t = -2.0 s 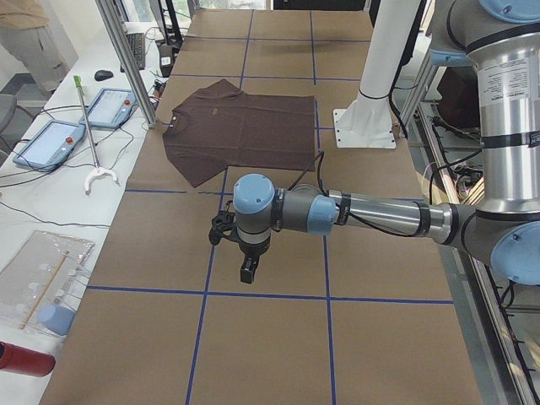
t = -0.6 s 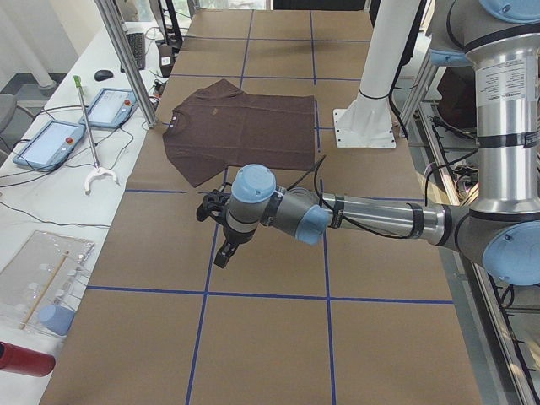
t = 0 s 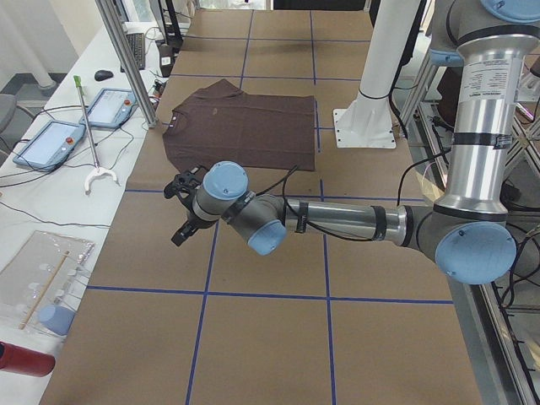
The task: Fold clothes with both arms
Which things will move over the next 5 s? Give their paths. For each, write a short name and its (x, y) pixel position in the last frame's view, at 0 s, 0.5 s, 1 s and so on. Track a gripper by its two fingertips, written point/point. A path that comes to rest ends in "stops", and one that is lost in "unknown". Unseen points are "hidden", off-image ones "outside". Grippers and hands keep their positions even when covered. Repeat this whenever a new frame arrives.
robot's left gripper: (181, 241)/(203, 221) (180, 222)/(199, 201) (183, 216)/(201, 195) (183, 215)/(202, 194) (183, 215)/(202, 194) (183, 215)/(202, 194) (183, 215)/(202, 195) (183, 216)/(202, 195) (184, 217)/(202, 196) (185, 218)/(203, 197) (183, 210)/(202, 189)
robot's right gripper: (248, 4)/outside (226, 15)/(227, 11) (215, 46)/(218, 41) (215, 72)/(219, 66) (218, 81)/(221, 76) (221, 85)/(223, 79) (222, 85)/(223, 81) (218, 83)/(218, 83) (214, 91)/(214, 90) (213, 99)/(213, 98) (210, 100)/(213, 94)

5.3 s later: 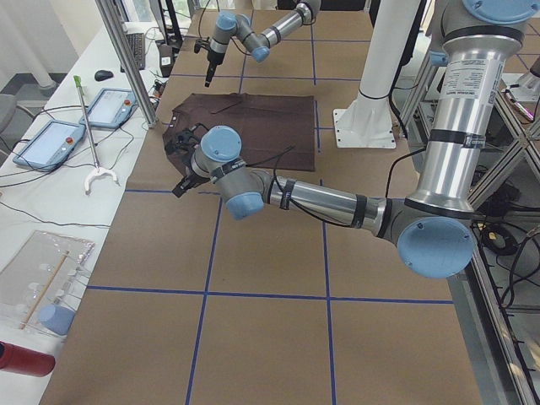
robot's left gripper: (180, 191)/(201, 172) (186, 182)/(202, 164) (192, 183)/(198, 163) (194, 185)/(196, 171) (193, 188)/(196, 176) (193, 187)/(196, 176) (193, 189)/(197, 178) (194, 186)/(196, 180) (195, 175)/(195, 175) (199, 152)/(199, 151) (204, 144)/(204, 144)
robot's right gripper: (207, 86)/(210, 78) (212, 48)/(213, 43) (222, 35)/(221, 29) (227, 34)/(225, 28) stops

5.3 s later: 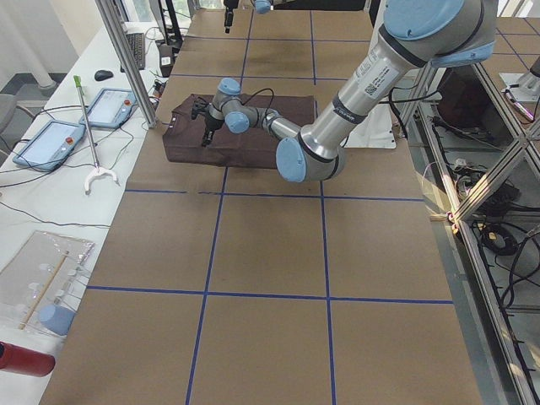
robot's left gripper: (203, 145)/(205, 139) (214, 142)/(218, 127) (247, 153)/(251, 136) (290, 162)/(291, 144) (307, 170)/(306, 158) (309, 171)/(308, 162) (311, 171)/(311, 163) (312, 167)/(311, 165) (311, 162)/(311, 162) (311, 156)/(311, 156) (311, 156)/(311, 156)
robot's right gripper: (227, 35)/(226, 29) (234, 49)/(234, 43) (271, 74)/(274, 67) (294, 84)/(296, 77) (298, 84)/(300, 78) (298, 84)/(300, 78) (298, 84)/(300, 78) (298, 84)/(300, 78) (300, 87)/(301, 80) (305, 97)/(307, 91) (306, 100)/(307, 95)

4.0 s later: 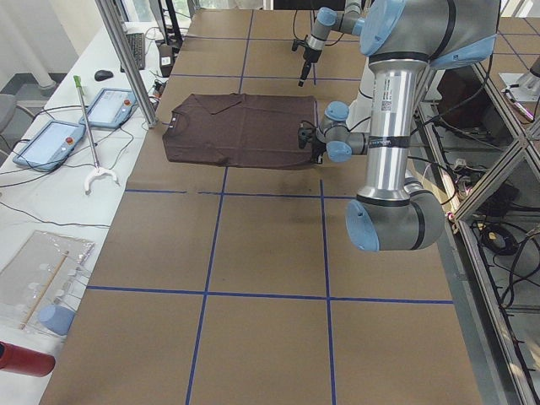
dark brown t-shirt: (241, 132) (241, 131) (241, 131) (241, 131) (241, 131) (241, 131) (241, 131) (249, 127) (253, 125) (246, 129) (242, 130)
robot's left gripper: (311, 162)/(311, 162) (311, 156)/(311, 156) (311, 156)/(311, 156) (311, 156)/(311, 156) (311, 156)/(311, 156) (311, 156)/(311, 156) (311, 155)/(311, 154) (321, 122)/(321, 121) (321, 101)/(321, 100) (289, 105)/(289, 105) (256, 114)/(256, 114)
robot's right gripper: (300, 86)/(301, 80) (305, 96)/(307, 90) (306, 100)/(307, 95) (307, 100)/(308, 96) (309, 100)/(309, 96) (309, 99)/(309, 97) (309, 98)/(309, 97) (315, 79)/(315, 79) (319, 62)/(319, 62) (290, 57)/(290, 56) (264, 53)/(264, 53)

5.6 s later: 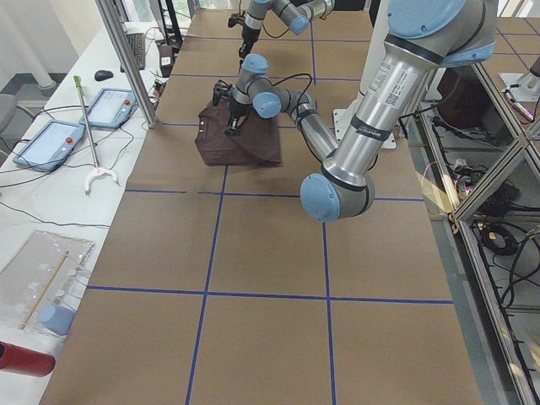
dark brown t-shirt: (239, 131) (237, 131) (235, 132) (234, 132) (234, 132) (234, 132) (234, 132) (234, 132) (233, 133) (232, 133) (224, 143)
robot's left gripper: (228, 133)/(228, 133) (213, 151)/(213, 151) (208, 163)/(208, 163) (210, 162)/(213, 153) (240, 166)/(244, 149) (267, 165)/(268, 155) (270, 166)/(270, 163) (270, 167)/(270, 164) (270, 165)/(270, 165) (260, 167)/(260, 167) (217, 181)/(217, 181)
robot's right gripper: (243, 64)/(243, 64) (222, 83)/(222, 82) (217, 88)/(217, 87) (216, 87)/(220, 83) (220, 83)/(225, 76) stops

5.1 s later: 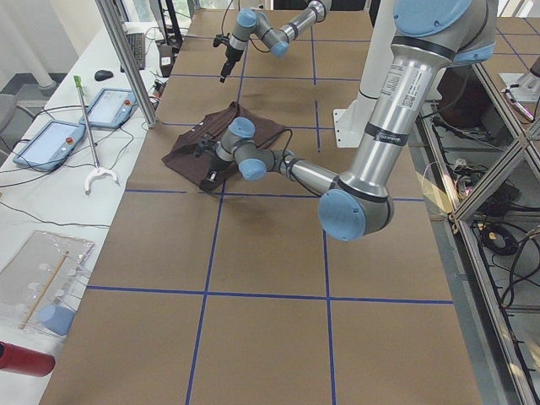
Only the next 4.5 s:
dark brown t-shirt: (222, 146) (216, 150) (210, 154) (205, 157) stops
robot's left gripper: (202, 183)/(202, 183) (162, 187)/(162, 187) (166, 187)/(171, 178) (173, 186)/(182, 170) stops
robot's right gripper: (222, 83)/(228, 76) (225, 83)/(230, 77) (228, 92)/(233, 86) (214, 108)/(220, 101) (210, 118)/(215, 112) (213, 121)/(218, 116) (215, 123)/(218, 117) (215, 124)/(219, 119) (217, 123)/(218, 122) (218, 120)/(218, 120)

